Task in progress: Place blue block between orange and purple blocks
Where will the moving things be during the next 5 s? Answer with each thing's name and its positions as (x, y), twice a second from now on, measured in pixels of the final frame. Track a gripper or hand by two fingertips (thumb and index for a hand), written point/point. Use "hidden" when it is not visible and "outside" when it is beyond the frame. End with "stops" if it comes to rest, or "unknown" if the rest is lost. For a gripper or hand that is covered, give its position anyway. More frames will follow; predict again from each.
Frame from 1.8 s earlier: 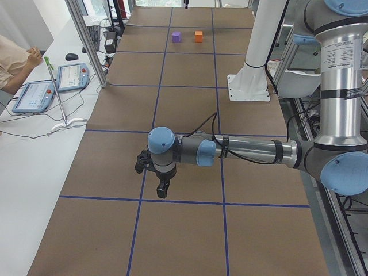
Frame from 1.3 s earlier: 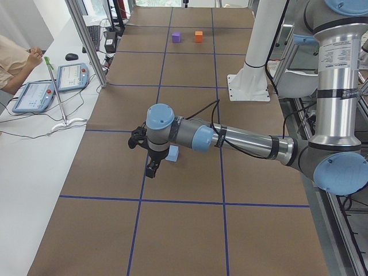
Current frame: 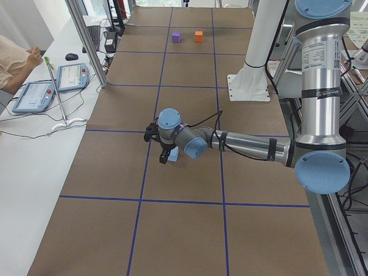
light blue block: (172, 153) (172, 153) (172, 153) (171, 149) (169, 139) (170, 112) (172, 89) (173, 87) (174, 85) stops
human hand on the left: (37, 49)/(41, 52) (37, 49)/(41, 52) (31, 46)/(36, 49) (25, 43)/(30, 46) outside outside (3, 30)/(2, 27) (3, 28)/(2, 25) (2, 26)/(1, 23) (5, 27)/(4, 25) (17, 36)/(19, 35)
robot's left gripper: (165, 161)/(172, 146) (168, 158)/(174, 144) (168, 157)/(173, 145) (169, 160)/(172, 150) (165, 143)/(169, 135) (165, 112)/(168, 104) (170, 92)/(171, 86) (174, 90)/(175, 82) (170, 85)/(173, 76) (154, 90)/(159, 80) (155, 119)/(159, 108)
robot's right gripper: (186, 7)/(184, 3) (186, 7)/(184, 3) (187, 8)/(185, 3) (188, 8)/(186, 3) (188, 8)/(186, 4) (188, 8)/(186, 4) (188, 8)/(186, 4) (188, 8)/(186, 4) (187, 8)/(184, 5) (181, 11)/(178, 10) (175, 35)/(172, 33)

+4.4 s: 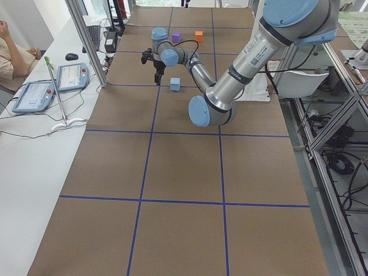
light blue block: (175, 84) (175, 84) (175, 84) (175, 84) (175, 84) (175, 84) (175, 84) (172, 78) (171, 60) (172, 41) (177, 36)
human hand on the left: (1, 25)/(1, 22) (14, 33)/(15, 32) (26, 42)/(29, 43) (37, 50)/(42, 52) stops
robot's left gripper: (158, 86)/(162, 77) (156, 111)/(160, 101) (151, 143)/(156, 130) (149, 188)/(156, 169) (152, 198)/(160, 178) (152, 197)/(160, 177) (154, 200)/(161, 179) (156, 202)/(163, 182) (158, 203)/(165, 183) stops
robot's right gripper: (184, 9)/(181, 8) (174, 27)/(172, 27) (176, 51)/(174, 46) (173, 68)/(172, 61) (173, 81)/(173, 72) (174, 86)/(175, 78) (174, 88)/(175, 81) (171, 84)/(172, 78) (168, 60)/(168, 56) (172, 43)/(171, 39) (177, 32)/(177, 28)

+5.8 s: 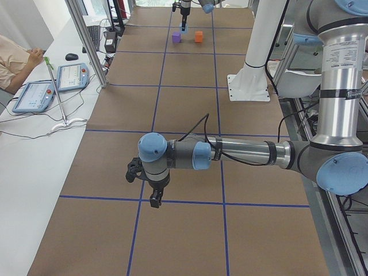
light blue block: (183, 28) (185, 32) (187, 36) stops
robot's right gripper: (183, 31)/(183, 27) (186, 34)/(186, 31) (186, 38)/(187, 34) (187, 39)/(187, 35) (186, 34)/(186, 28) (185, 14)/(184, 8) (193, 4)/outside stops

